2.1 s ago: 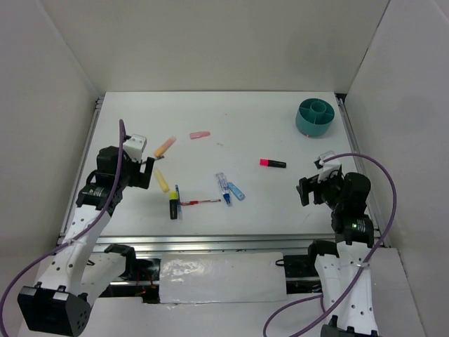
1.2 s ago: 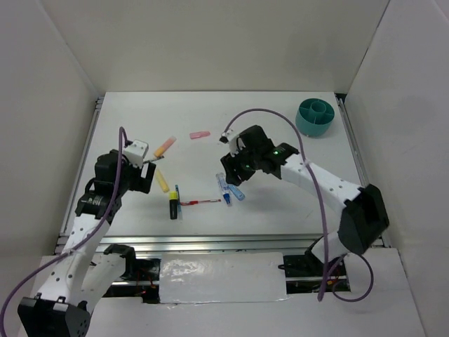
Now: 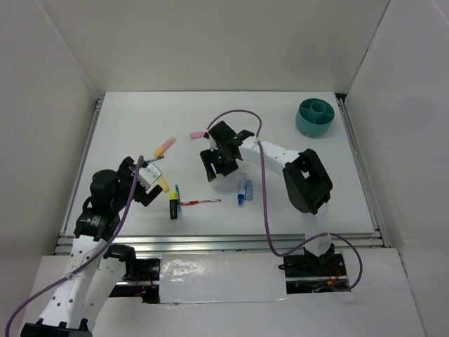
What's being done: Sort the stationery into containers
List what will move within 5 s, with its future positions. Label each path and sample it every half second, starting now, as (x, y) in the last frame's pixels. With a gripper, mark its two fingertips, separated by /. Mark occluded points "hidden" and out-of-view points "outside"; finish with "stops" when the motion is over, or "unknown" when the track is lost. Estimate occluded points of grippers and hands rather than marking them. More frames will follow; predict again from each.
clear bottle with blue cap: (242, 189) (240, 188) (237, 187) (233, 187) (219, 191) (207, 194) (211, 194) (215, 194) (213, 190) (213, 181) (216, 171)
robot's left gripper: (139, 166)/(157, 184) (139, 166)/(158, 184) (139, 166)/(157, 183) (142, 166)/(159, 185) (165, 176)/(168, 198) (186, 160)/(185, 182) (214, 182)/(206, 201) (221, 185)/(214, 200) (218, 191)/(215, 201) (216, 170)/(220, 180) (224, 153)/(230, 159)
robot's right gripper: (210, 180)/(224, 175) (241, 175)/(255, 173) (234, 179)/(244, 179) (226, 178)/(233, 178) (204, 176)/(208, 176) (195, 183)/(198, 185) (200, 179)/(203, 183) (199, 184)/(201, 188) (199, 173)/(204, 182) (259, 120)/(267, 114) (235, 136)/(239, 131)

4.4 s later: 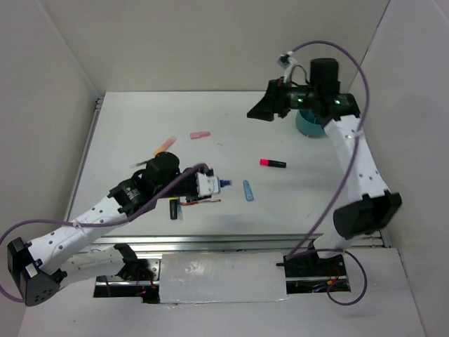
clear bottle with blue cap: (213, 184) (215, 173) (218, 162) (221, 157) (246, 134) (299, 101) (314, 97) (323, 96) (323, 102) (321, 107) (321, 109)
robot's left gripper: (216, 179)/(218, 190) (223, 153)/(229, 160) (226, 155)/(231, 159) (225, 153)/(231, 158) (201, 146)/(218, 155) (168, 149)/(191, 156) (158, 150)/(181, 157) (157, 149)/(180, 155) (155, 154)/(177, 159) (148, 160)/(171, 163) (151, 164)/(170, 167)
robot's right gripper: (246, 114)/(255, 110) (241, 135)/(244, 130) (226, 134)/(230, 131) (222, 135)/(223, 134) (255, 110)/(257, 109) (304, 87)/(307, 87) (322, 77)/(325, 78) (328, 82)/(331, 82) (326, 88)/(329, 88) (322, 92)/(329, 93) (313, 90)/(322, 91)

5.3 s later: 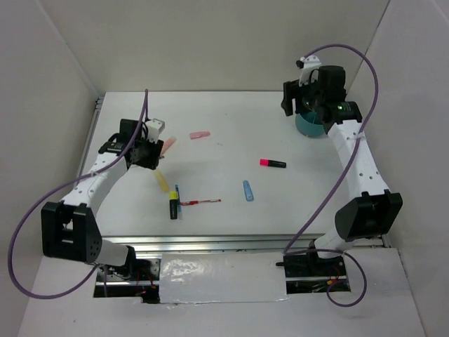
black pen: (148, 161) (148, 161) (148, 161) (151, 159) (175, 140) (192, 152) (198, 166) (206, 156) (259, 114) (290, 98) (295, 99)
robot's left gripper: (146, 159)/(158, 163) (135, 156)/(141, 160) (143, 161)/(148, 164) (147, 164)/(148, 165) (169, 126)/(170, 126) (194, 159)/(194, 159) (198, 167)/(199, 166) (190, 169)/(203, 163) (158, 142)/(173, 135) (163, 148)/(177, 143) (170, 148)/(184, 148)
robot's right gripper: (283, 104)/(301, 99) (272, 143)/(287, 137) (272, 144)/(287, 137) (268, 140)/(283, 133) (256, 139)/(265, 120) (198, 192)/(194, 180) (186, 185)/(183, 179) (189, 176)/(189, 176) (264, 80)/(265, 79) (286, 87)/(287, 86) (288, 82)/(289, 81)

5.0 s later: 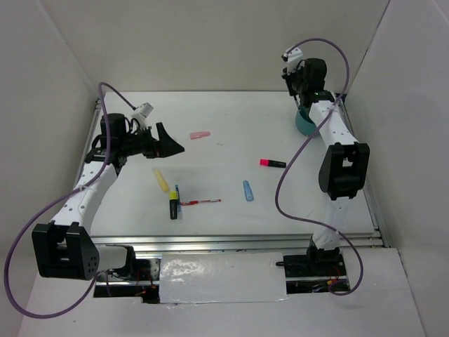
black pen: (295, 99) (305, 102) (307, 107) (305, 109) (304, 111) hidden hidden hidden hidden (302, 109) (302, 109)
red pen: (200, 202) (200, 202) (200, 202) (200, 202) (200, 202) (200, 202) (201, 200) (203, 194) (205, 188) (208, 186) (210, 189)
robot's left gripper: (170, 148)/(184, 148) (171, 151)/(185, 153) (173, 156)/(188, 164) (172, 156)/(187, 166) (181, 168)/(189, 179) (194, 192)/(198, 200) (202, 200)/(204, 205) (206, 199)/(207, 200) (214, 175)/(215, 175) (211, 185)/(212, 184) (212, 188)/(214, 187)
robot's right gripper: (288, 82)/(289, 81) (298, 85)/(299, 85) (301, 89)/(303, 88) (299, 92)/(305, 91) (295, 98)/(303, 95) (288, 93)/(297, 90) (299, 106)/(308, 103) (301, 106)/(310, 101) (242, 157)/(244, 146) (216, 214)/(211, 204) (206, 212)/(200, 203)

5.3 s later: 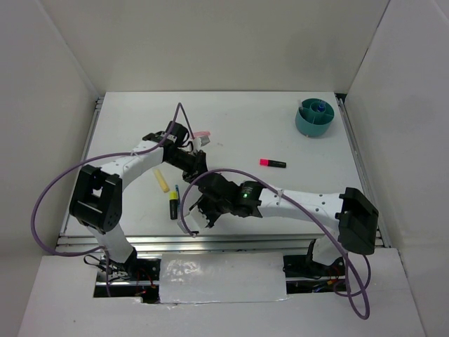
red pen: hidden hidden hidden (295, 108) (302, 103) (303, 105) (303, 108) (301, 110) (301, 109) hidden (301, 109)
robot's left gripper: (212, 188)/(214, 187) (199, 179)/(213, 173) (169, 148)/(185, 148) (170, 150)/(185, 157) (171, 151)/(186, 158) (172, 153)/(187, 159) (172, 152)/(186, 159) (165, 158)/(178, 170) (164, 170)/(171, 178) (175, 181)/(177, 202) (177, 191)/(177, 214)
robot's right gripper: (202, 206)/(199, 202) (199, 198)/(198, 197) (246, 113)/(247, 112) (284, 96)/(285, 96) (294, 87)/(295, 86) (299, 89)/(300, 88) (297, 91)/(300, 90) (293, 97)/(304, 92) (284, 94)/(297, 88) (280, 118)/(291, 112) (281, 119)/(292, 114)

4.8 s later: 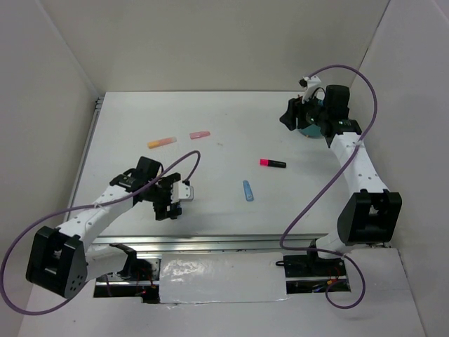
blue pen: (179, 201) hidden (179, 201) (179, 201) hidden hidden hidden (193, 183) (201, 174) (216, 153) (223, 155)
robot's left gripper: (176, 192)/(176, 215) (179, 193)/(179, 216) (181, 196)/(179, 219) (185, 195)/(183, 217) (194, 188)/(192, 209) (190, 188)/(188, 203) (186, 188)/(183, 201) (190, 182)/(189, 186) (197, 182)/(197, 184) (213, 154)/(214, 155) (221, 159)/(221, 159)
robot's right gripper: (281, 119)/(292, 114) (281, 120)/(292, 115) (285, 120)/(296, 115) (285, 120)/(296, 116) (286, 120)/(296, 116) (285, 121)/(296, 117) (286, 123)/(296, 119) (285, 125)/(296, 121) (287, 126)/(297, 123) (263, 117)/(271, 114) (236, 123)/(241, 122)

